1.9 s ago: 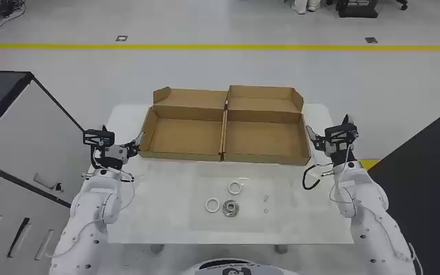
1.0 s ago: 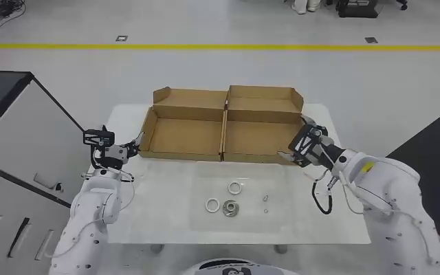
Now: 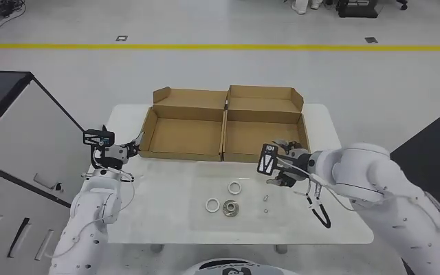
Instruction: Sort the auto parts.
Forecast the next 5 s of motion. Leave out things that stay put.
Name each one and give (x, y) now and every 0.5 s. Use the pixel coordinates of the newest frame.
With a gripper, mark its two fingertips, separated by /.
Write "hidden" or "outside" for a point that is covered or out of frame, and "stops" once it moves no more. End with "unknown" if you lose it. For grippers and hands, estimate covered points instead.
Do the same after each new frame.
robot's right gripper: (268, 186)/(278, 139) (275, 198)/(280, 151) (273, 203)/(274, 157) (269, 210)/(268, 166) (267, 212)/(267, 169) (267, 212)/(266, 169) (267, 211)/(266, 171) (266, 203)/(265, 184) (266, 205)/(266, 188) (265, 203)/(265, 186) (265, 197)/(265, 191)

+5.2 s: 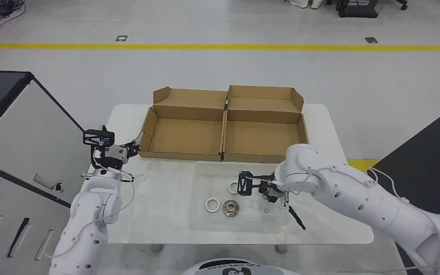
small silver bolt: (266, 198) hidden hidden hidden hidden hidden hidden (256, 197) (256, 192) (263, 189) (266, 191)
robot's right gripper: (265, 194)/(265, 194) (263, 194)/(263, 194) (263, 194)/(263, 193) (263, 194)/(263, 193) (263, 194)/(263, 193) (263, 194)/(263, 193) (263, 194)/(263, 193) (254, 194)/(254, 194) (257, 188)/(257, 187) (267, 186)/(267, 185) (270, 187)/(269, 186)

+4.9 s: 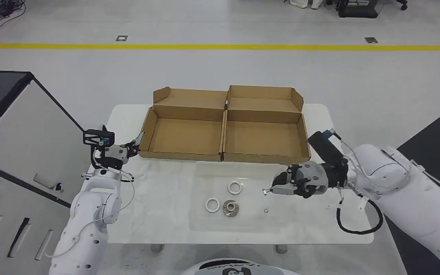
small silver bolt: (266, 191) (268, 187) (274, 183) (297, 162) (326, 145) (323, 146) (294, 138) (270, 140) (258, 141) (284, 139) (293, 136)
robot's right gripper: (269, 188)/(269, 187) (271, 182)/(270, 181) (275, 183)/(274, 182) (291, 153)/(289, 152) (335, 142)/(332, 142) (331, 145)/(329, 145) (292, 133)/(290, 134) (271, 136)/(269, 136) (256, 138)/(255, 138) (299, 137)/(297, 138) (281, 130)/(279, 130)

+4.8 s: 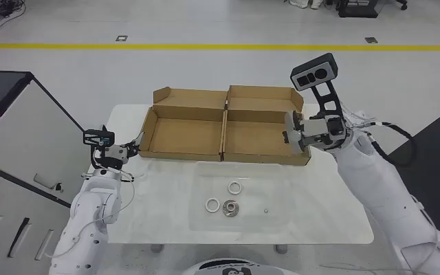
small silver bolt: (294, 137) (292, 136) (296, 133) (300, 131) (300, 131) (283, 112) (250, 90) (247, 85) (257, 92) (263, 96) hidden
robot's right gripper: (294, 133)/(291, 133) (274, 131)/(272, 131) (298, 130)/(296, 131) (297, 129)/(294, 129) (297, 129)/(294, 129) (290, 124)/(288, 124) (247, 87)/(246, 88) (251, 84)/(252, 85) (260, 86)/(260, 86) (266, 101)/(266, 101) (270, 112)/(270, 112)

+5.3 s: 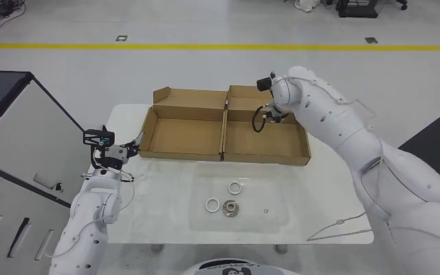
robot's right gripper: (273, 118)/(274, 118) (272, 128)/(273, 128) (275, 132)/(276, 131) (274, 134)/(274, 134) (262, 136)/(284, 132) (255, 130)/(287, 121) (253, 133)/(283, 115) (253, 149)/(278, 122) (253, 149)/(278, 122) (255, 165)/(271, 127) (261, 188)/(271, 145)

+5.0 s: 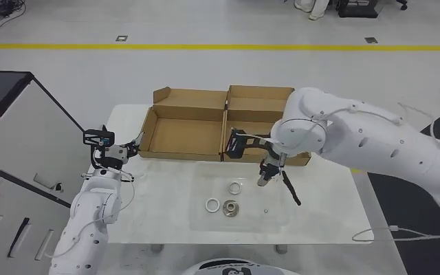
robot's right gripper: (261, 188)/(271, 145) (259, 203)/(268, 159) (260, 205)/(266, 161) (264, 212)/(266, 168) (264, 212)/(265, 170) (264, 218)/(263, 177) (264, 221)/(263, 191) (265, 218)/(265, 199) (265, 218)/(266, 203) (266, 217)/(266, 204) (266, 208)/(266, 208)

